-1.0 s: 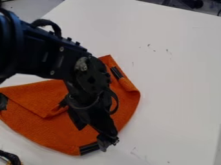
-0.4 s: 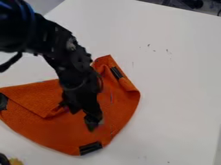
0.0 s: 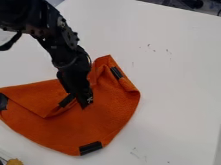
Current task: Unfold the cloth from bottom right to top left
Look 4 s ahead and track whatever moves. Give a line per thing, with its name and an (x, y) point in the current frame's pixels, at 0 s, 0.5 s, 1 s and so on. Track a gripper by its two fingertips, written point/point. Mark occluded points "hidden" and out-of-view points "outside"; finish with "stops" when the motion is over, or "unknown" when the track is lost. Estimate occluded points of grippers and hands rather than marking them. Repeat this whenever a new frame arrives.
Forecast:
orange cloth with black tape: (73, 108) (73, 108) (73, 108) (73, 108) (73, 107) (71, 101) (70, 99) (69, 97) (69, 96)
black robot gripper: (83, 109)/(68, 92) (79, 108)/(64, 92) (75, 105)/(65, 94) (73, 100)/(68, 95) (72, 96)/(69, 93) (63, 60)/(60, 57) (58, 53)/(56, 51) (64, 51)/(61, 48) (69, 49)/(67, 46)

